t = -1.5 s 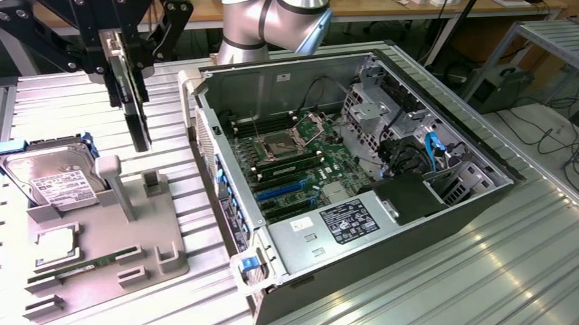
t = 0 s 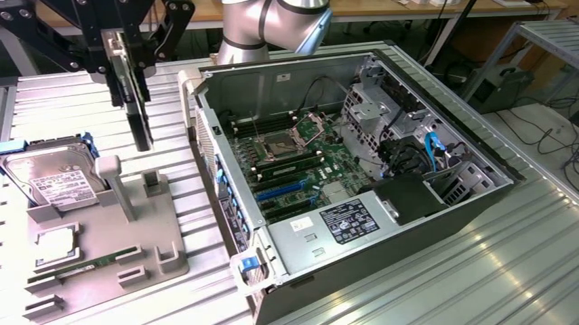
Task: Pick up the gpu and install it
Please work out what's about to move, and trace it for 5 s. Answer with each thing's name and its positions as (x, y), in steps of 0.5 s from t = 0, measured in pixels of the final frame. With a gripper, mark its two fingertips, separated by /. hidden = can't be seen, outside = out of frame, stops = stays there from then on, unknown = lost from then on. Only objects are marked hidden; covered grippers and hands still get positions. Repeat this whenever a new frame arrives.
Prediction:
graphics card with black fan: (132, 93) (137, 92) (142, 92) (147, 91) (153, 90) (159, 90) (164, 89) (167, 89) (171, 88) (174, 88) (178, 87)
gripper: (141, 97)/(121, 100) (147, 96)/(127, 99) (150, 95)/(131, 99) (155, 95)/(135, 98) (161, 94)/(142, 97) (166, 93)/(147, 96) (170, 93)/(151, 96) (174, 92)/(155, 95) (177, 92)/(159, 95) (180, 91)/(161, 94) (182, 91)/(164, 94)

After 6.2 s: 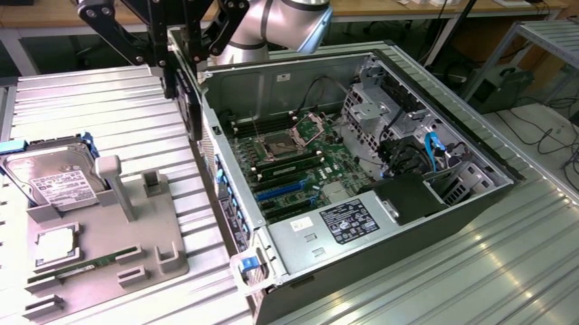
graphics card with black fan: (187, 87) (192, 86) (198, 85) (205, 84) (210, 83) (215, 83) (221, 82) (226, 82) (231, 81) (237, 81) (242, 80)
gripper: (191, 90)/(173, 93) (196, 89)/(179, 92) (202, 88)/(185, 91) (207, 87)/(190, 90) (212, 86)/(196, 89) (218, 86)/(201, 89) (222, 85)/(205, 88) (226, 84)/(210, 87) (231, 84)/(215, 87) (237, 83)/(221, 86) (243, 82)/(228, 85)

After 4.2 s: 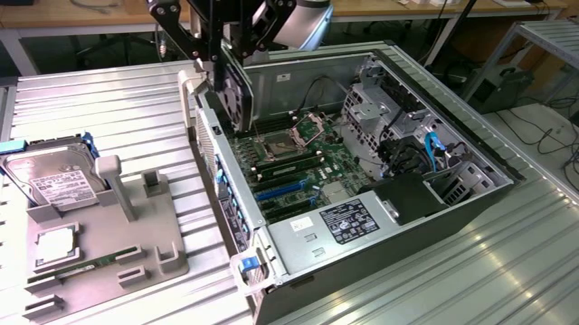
graphics card with black fan: (233, 81) (239, 81) (244, 80) (249, 79) (255, 79) (261, 78) (265, 77) (271, 77) (278, 76) (283, 76) (304, 74)
gripper: (234, 83)/(218, 86) (240, 83)/(225, 85) (245, 82)/(230, 85) (249, 81)/(234, 84) (255, 81)/(240, 83) (260, 80)/(246, 82) (265, 79)/(251, 82) (271, 79)/(256, 81) (276, 78)/(262, 81) (283, 78)/(270, 80) (303, 77)/(291, 79)

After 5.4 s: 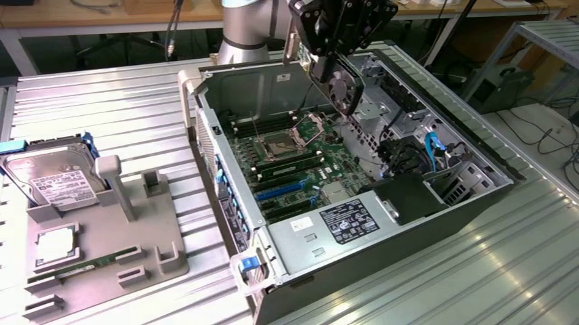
graphics card with black fan: (330, 72) (343, 71) (351, 69) (351, 69) (350, 69) stops
gripper: (336, 75)/(324, 77) (354, 74)/(344, 76) stops

